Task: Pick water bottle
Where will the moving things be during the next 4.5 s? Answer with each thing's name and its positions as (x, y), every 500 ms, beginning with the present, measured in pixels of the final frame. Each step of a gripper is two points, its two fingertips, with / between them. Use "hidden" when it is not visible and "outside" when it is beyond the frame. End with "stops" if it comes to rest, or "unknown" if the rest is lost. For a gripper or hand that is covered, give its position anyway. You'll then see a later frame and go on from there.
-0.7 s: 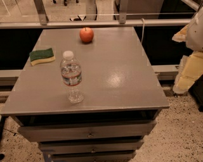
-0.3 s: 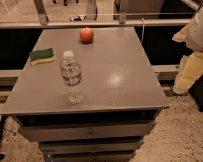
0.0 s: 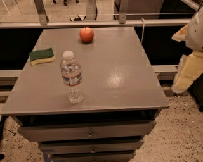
clear plastic water bottle: (72, 77) (72, 77) (72, 77) (72, 77) (72, 77) (72, 77) (69, 78) (66, 79) (67, 78) (79, 68)
robot gripper: (175, 90)/(173, 38) (154, 89)/(155, 43) (133, 93)/(135, 48) (111, 97)/(113, 52) (92, 100)/(96, 53) (76, 101)/(83, 54) (64, 95)/(72, 60) (58, 87)/(65, 66) (61, 83)/(66, 66) (74, 73)/(79, 57)

